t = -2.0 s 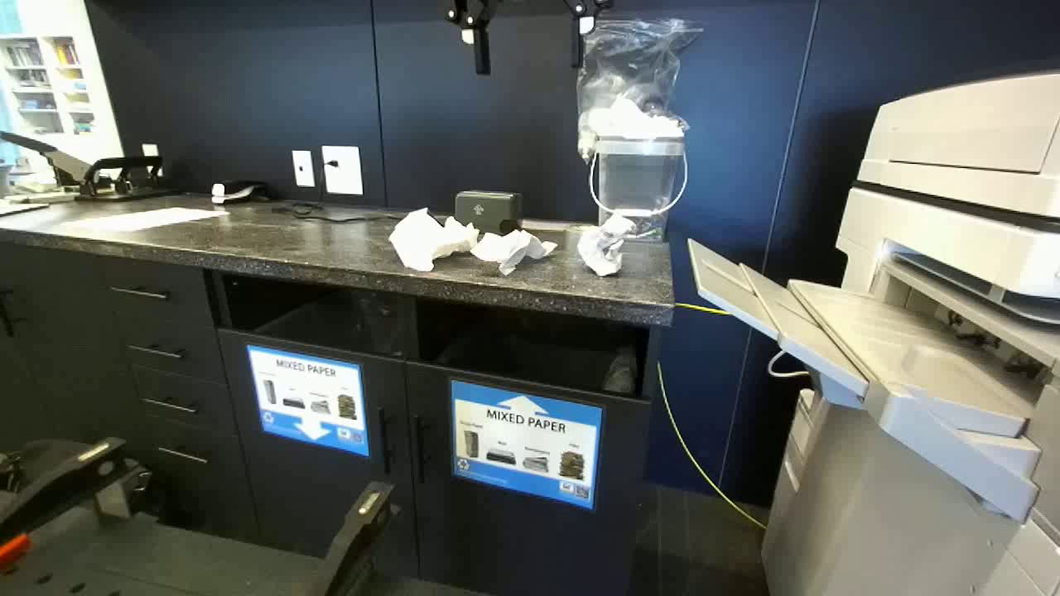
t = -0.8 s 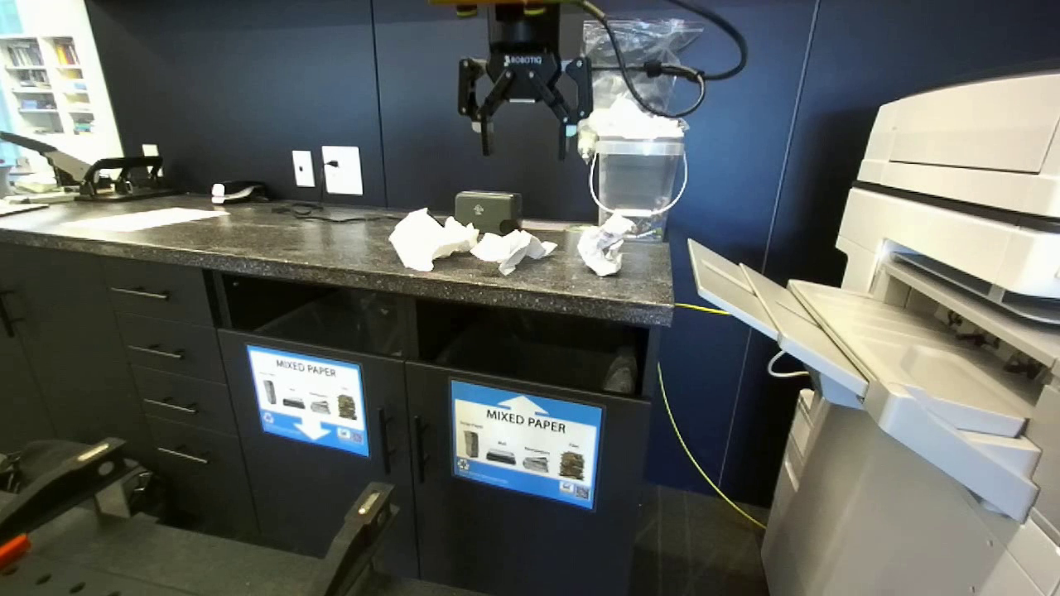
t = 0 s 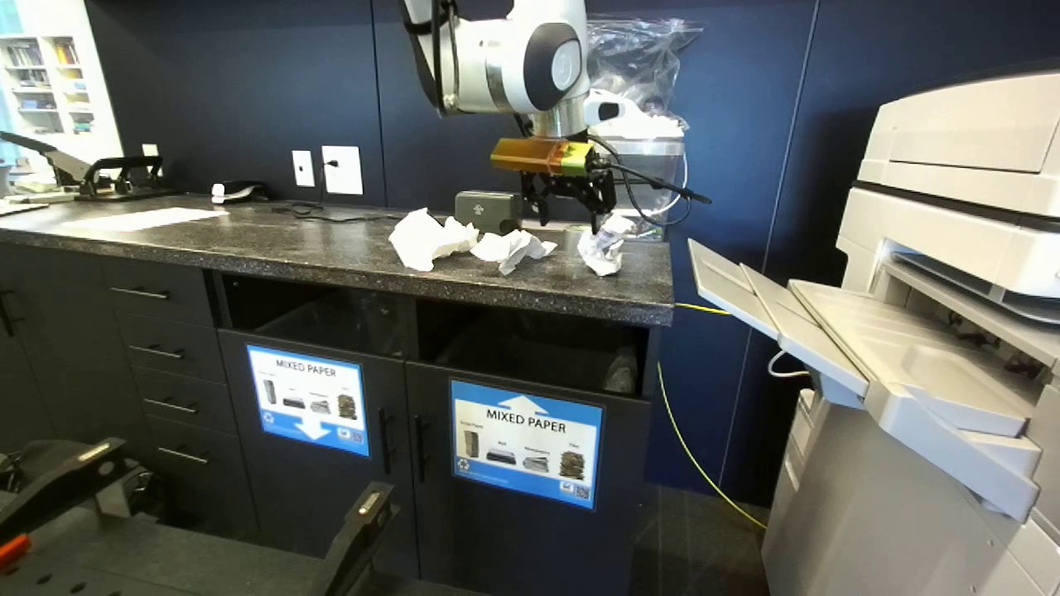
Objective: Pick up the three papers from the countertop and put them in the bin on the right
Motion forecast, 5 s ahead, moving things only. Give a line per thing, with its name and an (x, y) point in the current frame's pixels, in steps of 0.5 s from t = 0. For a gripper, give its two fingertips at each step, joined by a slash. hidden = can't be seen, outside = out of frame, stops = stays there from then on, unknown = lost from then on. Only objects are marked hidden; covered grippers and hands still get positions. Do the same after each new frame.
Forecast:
crumpled white paper: (603, 247) (603, 247) (603, 247) (605, 247) (608, 247) (599, 252) (590, 257) (574, 270) (541, 299) (508, 328) (476, 362)
gripper: (596, 231)/(548, 224) (620, 236)/(577, 228) (624, 244)/(583, 236) (627, 252)/(588, 243) (624, 254)/(605, 250) (622, 260)/(615, 259) (603, 270)/(595, 269) (594, 280)/(585, 279) (581, 286)/(571, 285) (538, 324)/(529, 323) (475, 377)/(466, 376)

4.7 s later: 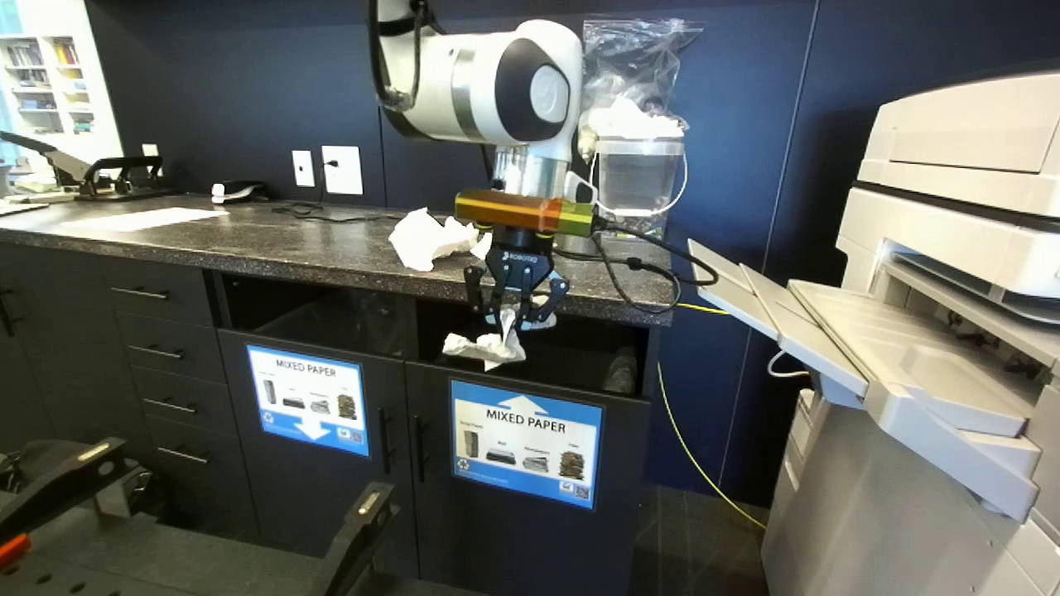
crumpled white paper: (497, 338) (465, 373) (433, 409) (447, 406) (472, 383) (485, 368) (490, 365) (494, 363) hidden hidden hidden
gripper: (515, 345)/(506, 344) (461, 387)/(453, 386) (446, 411)/(438, 411) (458, 404)/(452, 404) (482, 373)/(476, 372) (498, 347)/(493, 347) (509, 360)/(504, 359) (508, 351)/(503, 349) (510, 341)/(500, 338) (525, 352)/(491, 343) (532, 356)/(491, 346)

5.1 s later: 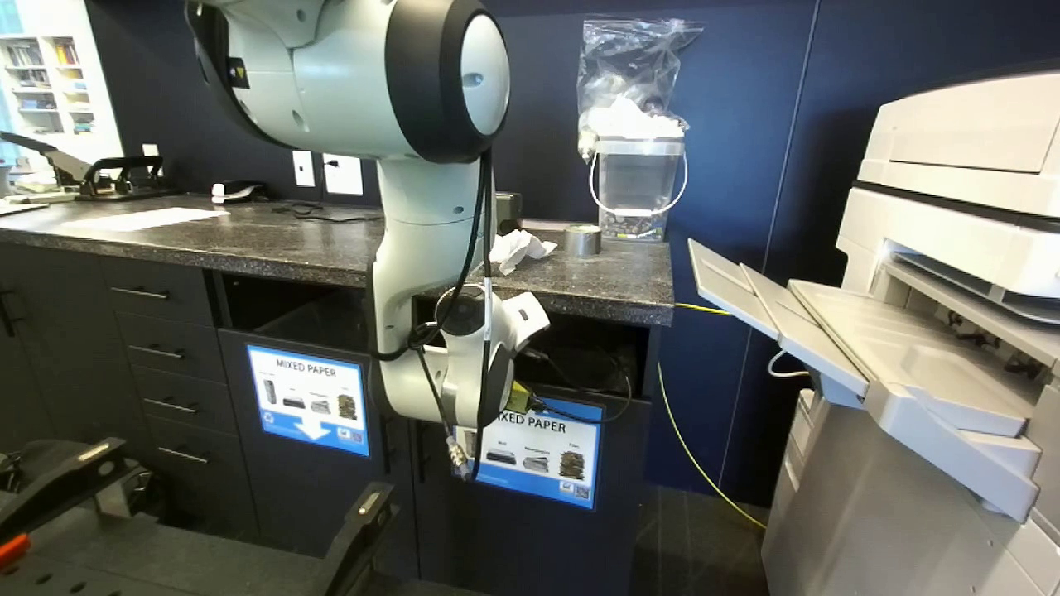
gripper: (534, 361)/(493, 351) (537, 364)/(495, 356) (543, 358)/(500, 351) (548, 365)/(499, 360) (538, 367)/(484, 365) (500, 284)/(445, 284) (500, 195)/(447, 199) (518, 207)/(468, 212) (538, 221)/(492, 226) (544, 241)/(499, 245) (547, 256)/(505, 260)

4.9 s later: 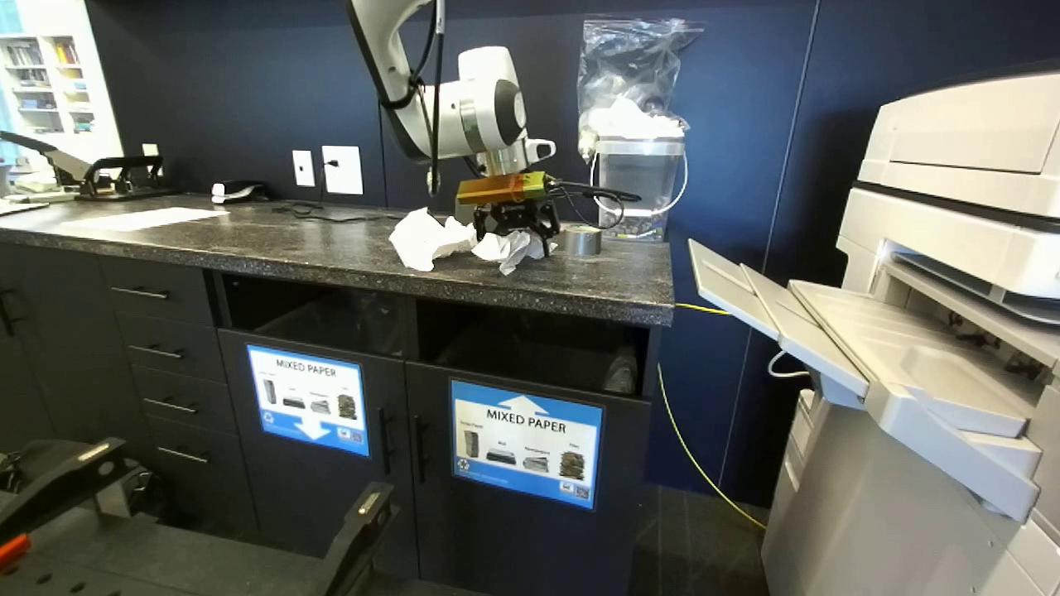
crumpled white paper: (512, 250) (518, 249) (524, 249) (528, 255) (520, 271) (488, 300) (462, 338) (445, 390) (446, 407) (462, 393) (478, 379)
gripper: (547, 254)/(503, 259) (540, 260)/(520, 262) (535, 264)/(530, 265) (544, 271)/(538, 271) (534, 287)/(528, 287) (504, 303)/(496, 303) (480, 337)/(472, 336) (457, 365)/(448, 364) (455, 387)/(447, 387) (471, 372)/(466, 371) (496, 359)/(491, 358)

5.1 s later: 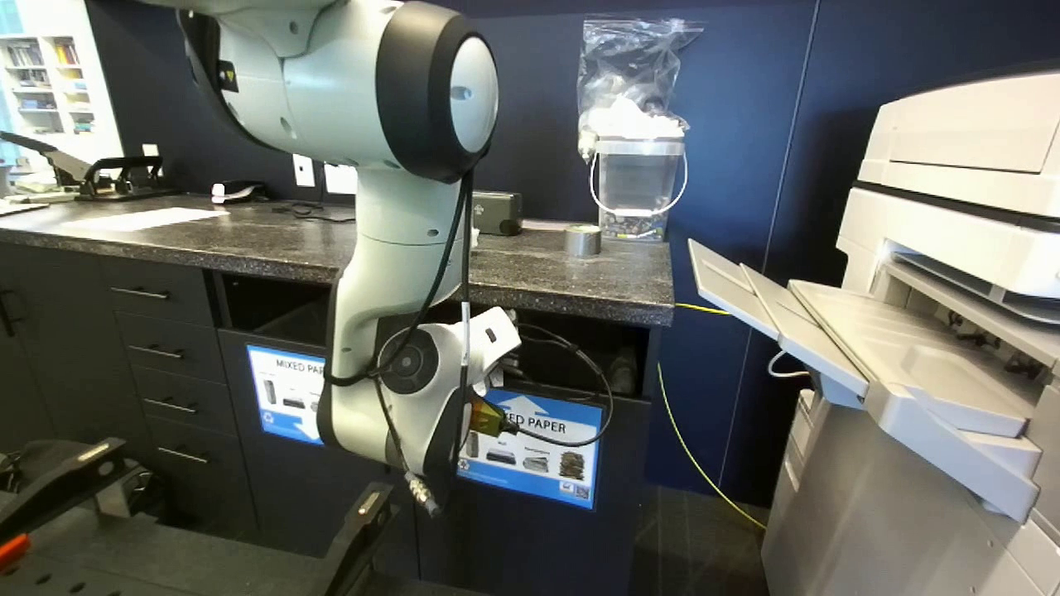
gripper: (499, 353)/(494, 352) (506, 326)/(501, 325) (511, 332)/(506, 331) (511, 341)/(507, 340) (512, 354)/(493, 349) (504, 365)/(464, 356) (512, 343)/(472, 333) (518, 347)/(478, 337) (521, 367)/(481, 360) (519, 366)/(478, 360) (519, 353)/(475, 350)

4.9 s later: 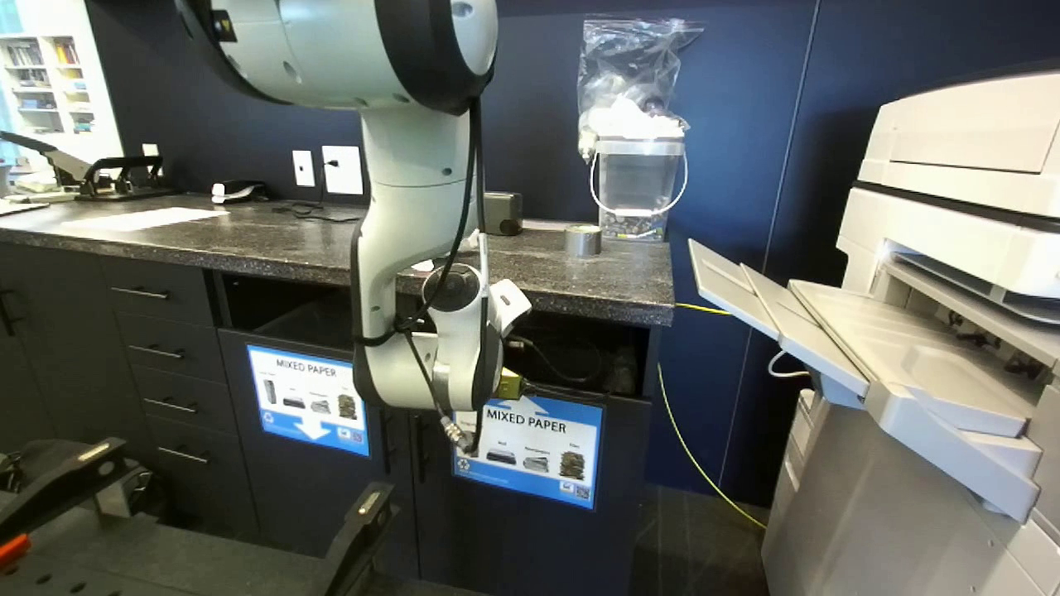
gripper: (515, 357)/(471, 354) (527, 350)/(480, 347) (508, 348)/(456, 348) (484, 268)/(428, 272) (464, 193)/(409, 194) (426, 195)/(371, 194) (412, 193)/(361, 195) (423, 208)/(377, 215) (451, 210)/(410, 222) (473, 213)/(432, 226) (487, 218)/(446, 229)

